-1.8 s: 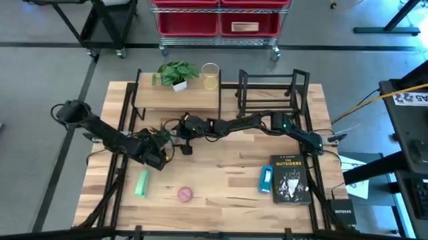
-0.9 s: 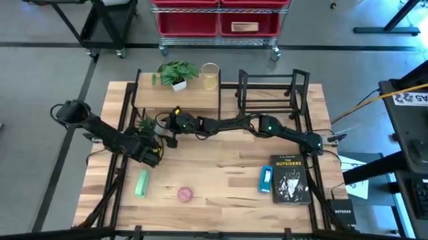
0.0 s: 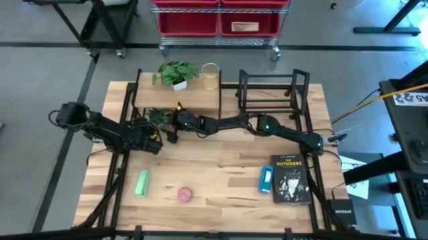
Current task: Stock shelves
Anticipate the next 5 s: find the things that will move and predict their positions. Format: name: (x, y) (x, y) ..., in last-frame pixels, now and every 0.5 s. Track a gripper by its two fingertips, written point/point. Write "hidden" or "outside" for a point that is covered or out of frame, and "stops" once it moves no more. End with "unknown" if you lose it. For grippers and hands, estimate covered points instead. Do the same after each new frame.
small plant in gray pot: (160, 118) (156, 116) (156, 117) (154, 117) (154, 115) (153, 110) (152, 106) stops
left gripper: (145, 125)/(156, 132) (146, 122)/(157, 128) (148, 125)/(158, 130) (150, 127)/(160, 132) (151, 123)/(161, 127) (154, 116)/(160, 118) (156, 117)/(164, 120) (161, 130)/(171, 138) (167, 148)/(171, 157) (163, 175)/(166, 184) (172, 181)/(176, 190)
right gripper: (166, 115)/(164, 127) (163, 113)/(160, 123) (164, 113)/(162, 125) (163, 120)/(162, 135) (164, 127)/(167, 142) (170, 129)/(171, 143) (173, 136)/(176, 148) (179, 144)/(184, 155) (196, 153)/(201, 168) (201, 173)/(206, 189) (192, 177)/(197, 193)

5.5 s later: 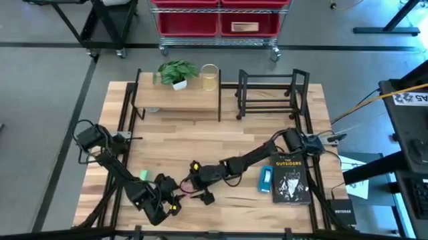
pink round jar: (186, 191) (188, 186) (183, 150) (172, 135) (163, 125) (161, 100) (165, 95) (165, 99) (167, 101) (165, 99) (160, 97)
left gripper: (180, 187)/(186, 195) (178, 186)/(184, 194) (166, 179)/(172, 186) (163, 176)/(169, 183) (163, 179)/(169, 187) (166, 170)/(171, 180) (169, 156)/(174, 166) (171, 153)/(177, 161) (166, 155)/(171, 165) (158, 157)/(162, 169) (162, 150)/(167, 160)
right gripper: (183, 181)/(189, 197) (185, 179)/(189, 193) (182, 143)/(182, 157) (173, 128)/(170, 141) (164, 118)/(160, 132) (162, 94)/(157, 107) (165, 89)/(159, 101) (165, 92)/(158, 104) (166, 95)/(163, 105) (168, 93)/(165, 105) (170, 93)/(169, 105)

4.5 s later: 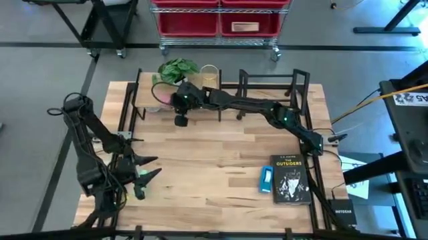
pink round jar: (165, 99) (160, 97) (155, 95) (152, 94) (152, 94) (152, 94) hidden hidden hidden hidden (146, 84)
left gripper: (158, 157)/(162, 169) (162, 150)/(167, 160) (166, 142)/(172, 151) (162, 129)/(170, 138) (151, 109)/(161, 117) (147, 95)/(160, 101) (144, 89)/(158, 94) (141, 83)/(154, 88) (142, 100)/(155, 105) (143, 116)/(156, 122) (144, 132)/(156, 139)
right gripper: (168, 93)/(165, 105) (170, 93)/(169, 105) (171, 93)/(172, 105) (184, 98)/(185, 111) (204, 122)/(207, 136) (213, 152)/(219, 165) (218, 164)/(225, 177) (218, 164)/(225, 177) (215, 166)/(223, 179) (213, 168)/(220, 181) (210, 170)/(217, 183)

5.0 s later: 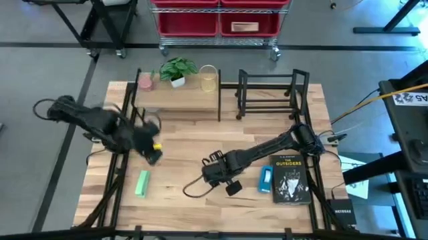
mint green stapler: (142, 183) (142, 185) (142, 185) (142, 184) (162, 162) (173, 134) (174, 125) (175, 127) (175, 127) (175, 127) (177, 123)
left gripper: (144, 132)/(156, 139) (137, 180)/(150, 185) (137, 182)/(149, 185) (138, 182)/(148, 185) (157, 160)/(167, 163) (169, 132)/(178, 135) (170, 123)/(179, 125) (170, 125)/(180, 127) (169, 125)/(181, 127) (169, 139)/(176, 143) (175, 129)/(179, 131)
right gripper: (210, 170)/(217, 183) (215, 177)/(223, 189) (216, 177)/(224, 189) (216, 177)/(224, 189) (223, 173)/(230, 185) (225, 172)/(233, 184) (225, 172)/(232, 184) (224, 173)/(232, 185) stops

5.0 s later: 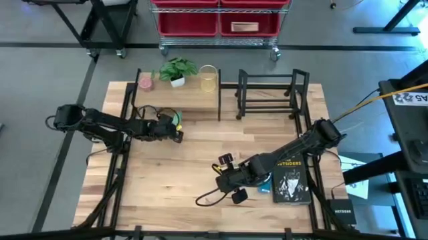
mint green stapler: (177, 123) (178, 122) (179, 120) (179, 119) (179, 119) (178, 115) (177, 112) (177, 110) stops
left gripper: (175, 129)/(179, 131) (176, 127)/(180, 129) (177, 124)/(182, 127) (179, 133)/(183, 135) (181, 130)/(185, 131) (180, 124)/(184, 126) (177, 122)/(181, 123) (177, 120)/(181, 122) (176, 119)/(180, 120) (180, 129)/(183, 131) (184, 143)/(186, 145)
right gripper: (222, 175)/(229, 187) (222, 175)/(229, 187) (222, 175)/(229, 187) (234, 173)/(241, 185) (243, 177)/(252, 187) (245, 176)/(254, 186) (245, 176)/(255, 186) (246, 176)/(255, 186) (247, 176)/(256, 186) (252, 176)/(264, 184) (258, 177)/(272, 181)

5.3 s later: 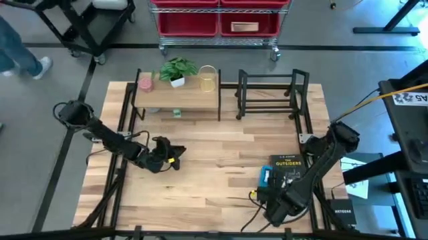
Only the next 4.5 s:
blue tape dispenser: (265, 179) (265, 179) (261, 179) (249, 179) (248, 180) (247, 177) (248, 173) (256, 159) (257, 152) (256, 150)
black wheeled cart: (86, 24) (72, 27) (51, 34) (38, 42) (35, 46) stops
left gripper: (185, 146)/(187, 149) (189, 148)/(191, 151) (189, 149)/(191, 153) (190, 155)/(192, 159) (189, 156)/(190, 160) (189, 154)/(191, 158) (190, 152)/(192, 156) stops
right gripper: (259, 179)/(273, 181) (259, 178)/(272, 181) (255, 178)/(267, 181) (245, 186)/(259, 185) (254, 210)/(268, 201) (246, 203)/(258, 194) (241, 194)/(252, 186) (251, 177)/(263, 169) (250, 167)/(263, 163) (254, 165)/(267, 160)

